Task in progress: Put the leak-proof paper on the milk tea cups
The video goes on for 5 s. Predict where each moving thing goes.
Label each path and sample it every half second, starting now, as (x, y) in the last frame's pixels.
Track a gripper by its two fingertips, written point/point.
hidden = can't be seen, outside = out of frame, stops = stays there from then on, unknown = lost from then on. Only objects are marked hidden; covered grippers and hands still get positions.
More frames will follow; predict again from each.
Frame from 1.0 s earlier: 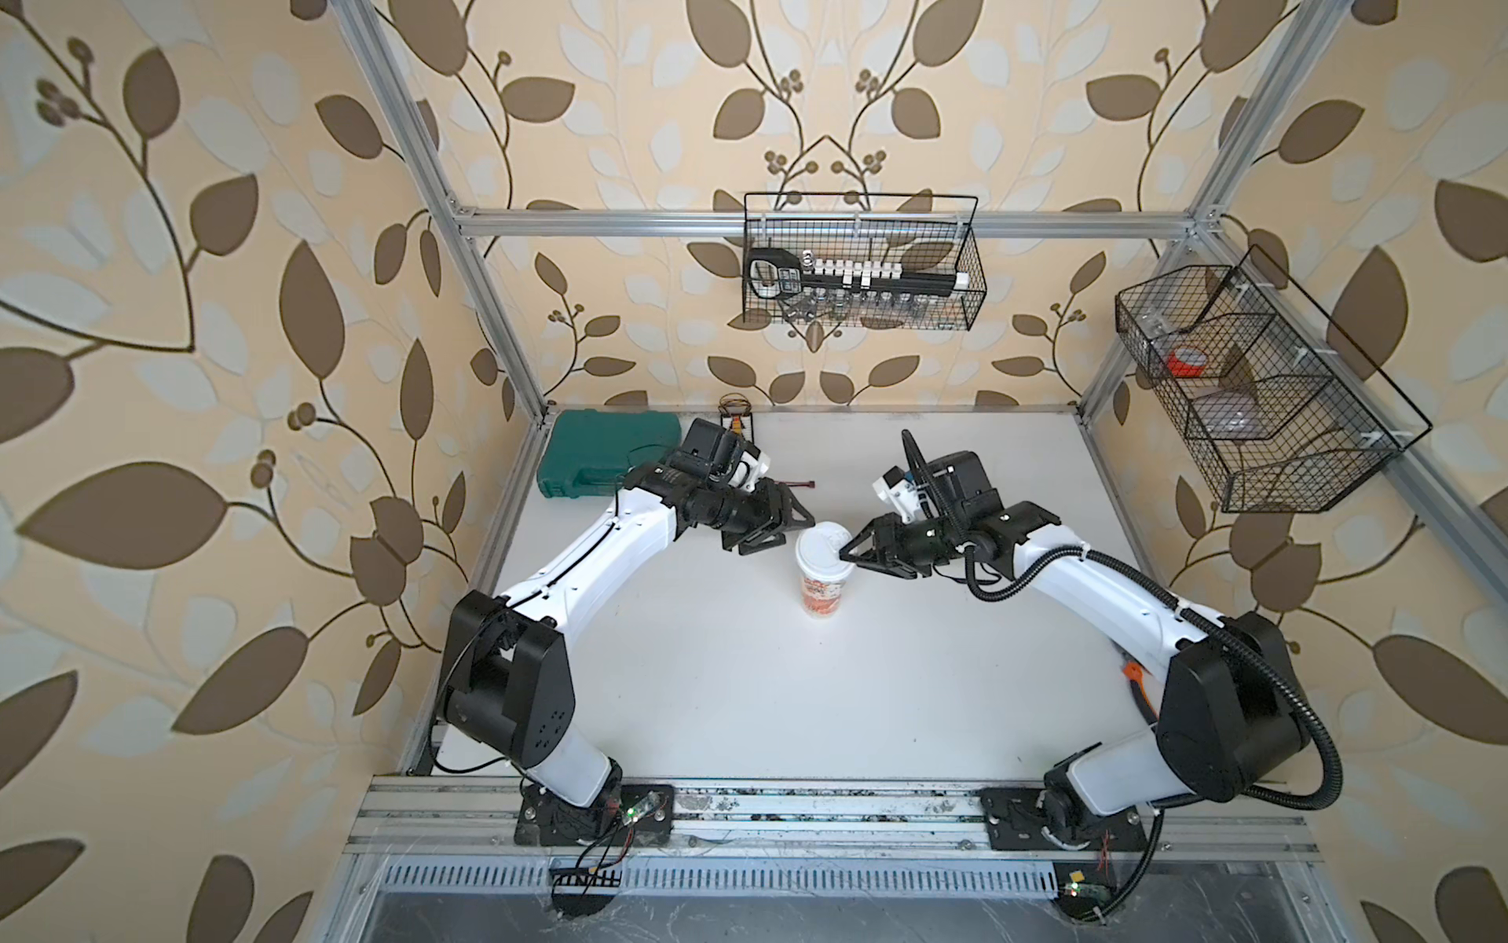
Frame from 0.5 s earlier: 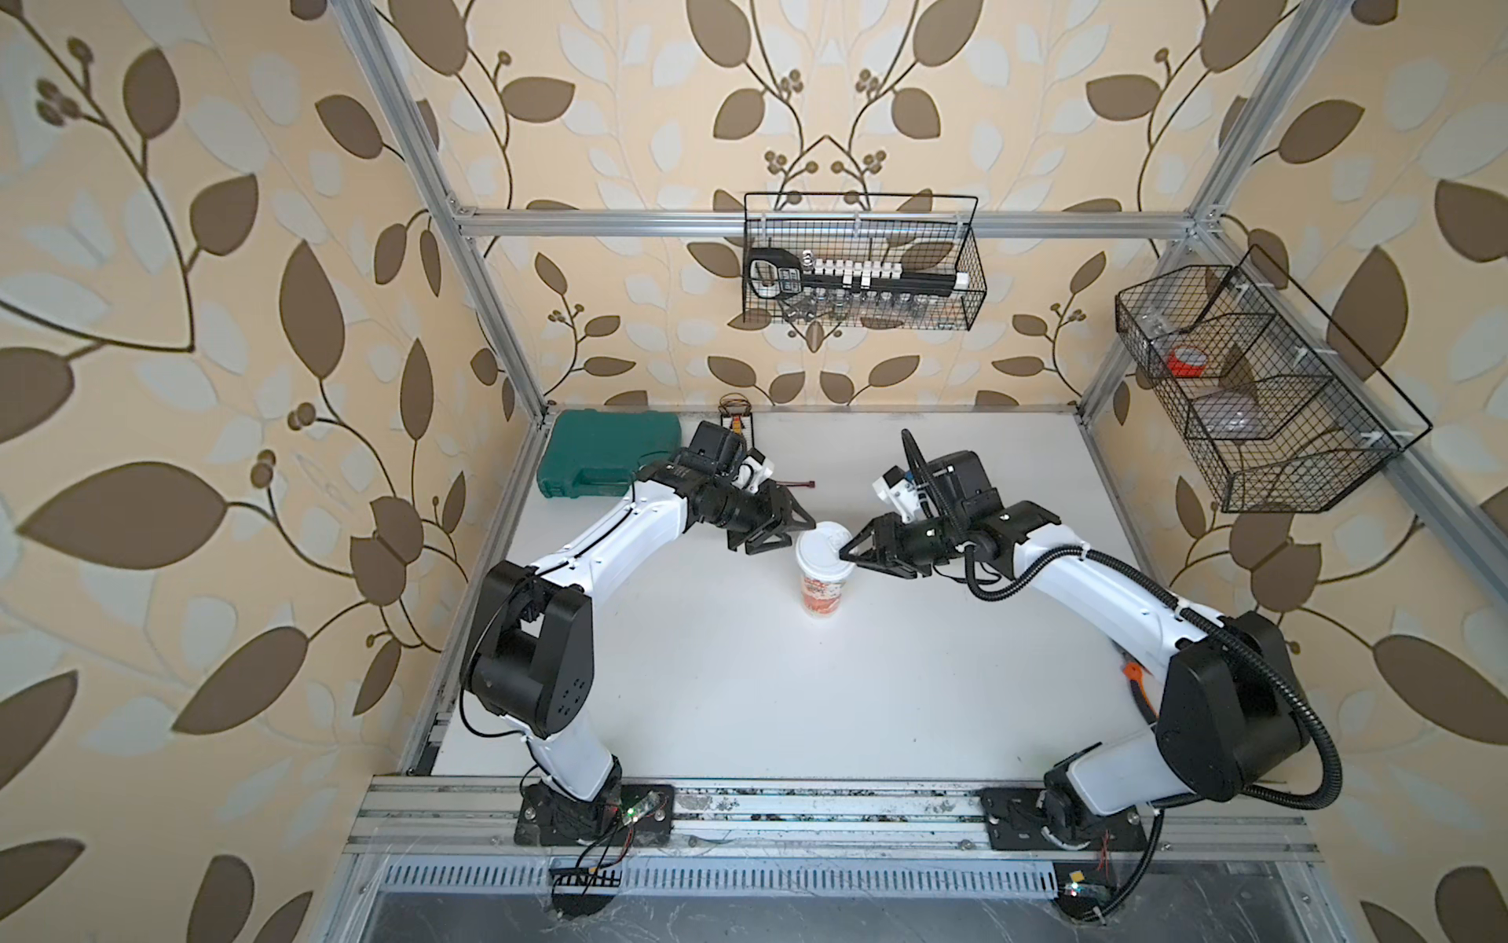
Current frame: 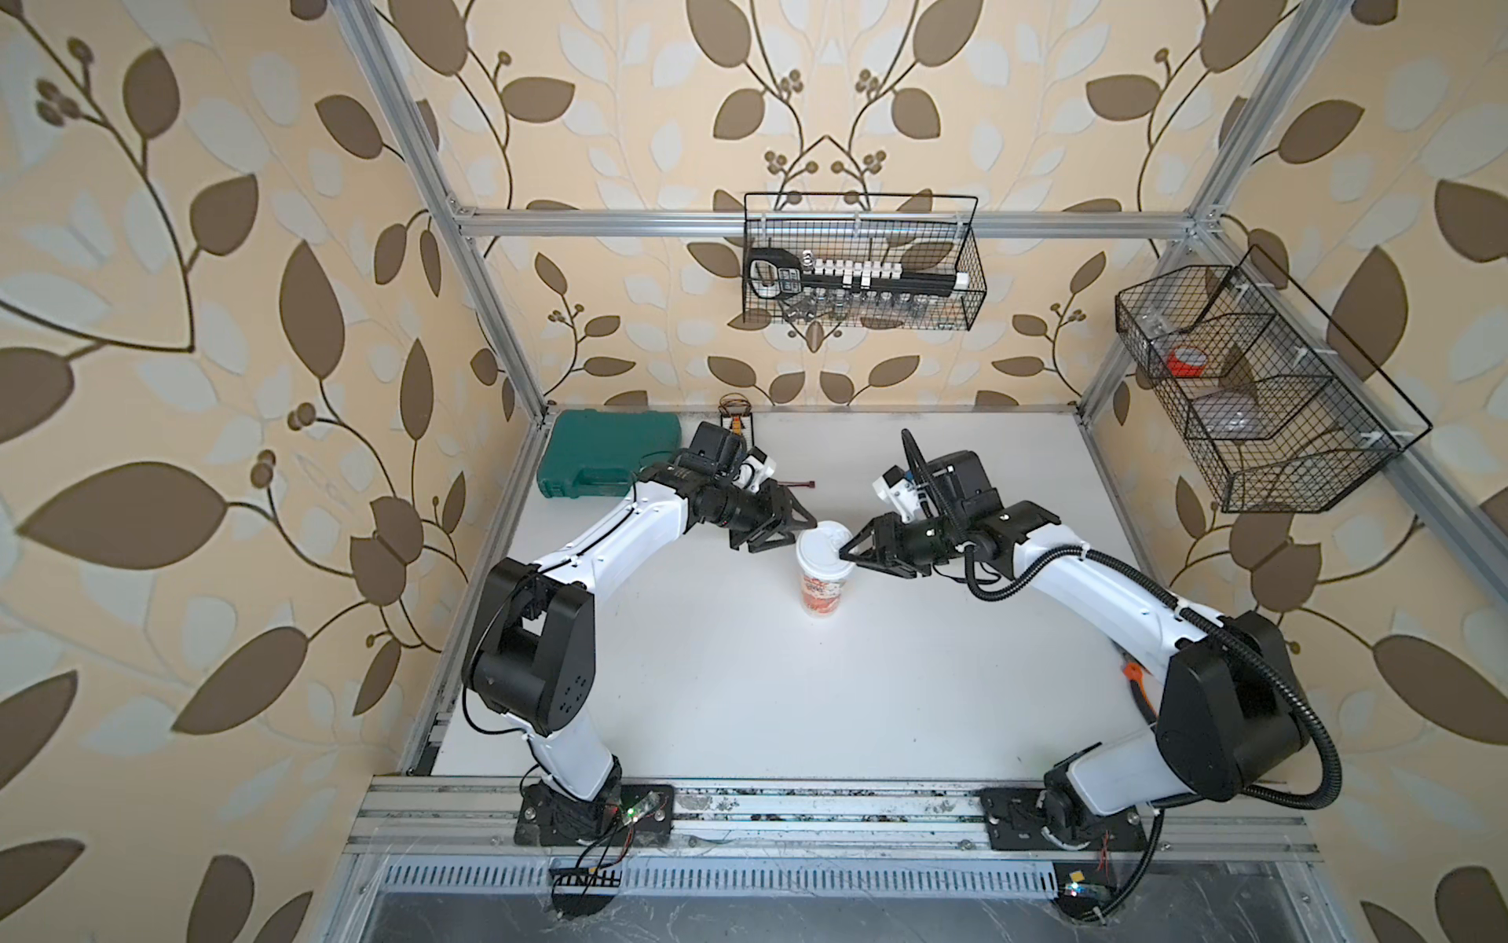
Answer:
robot's left gripper: (797, 536)/(815, 524) (800, 536)/(817, 526) (799, 538)/(815, 529) (792, 540)/(815, 528) (788, 543)/(818, 526) (742, 509)/(788, 488) (603, 539)/(661, 529) (592, 554)/(647, 547) (610, 557)/(664, 556) stops
robot's right gripper: (842, 554)/(857, 561) (842, 553)/(857, 560) (842, 554)/(856, 560) (841, 553)/(857, 561) (838, 545)/(864, 556) (872, 501)/(915, 512) (955, 501)/(1017, 506) (986, 524)/(1046, 532) (982, 538)/(1041, 543) (981, 532)/(1039, 537) (971, 536)/(1027, 533)

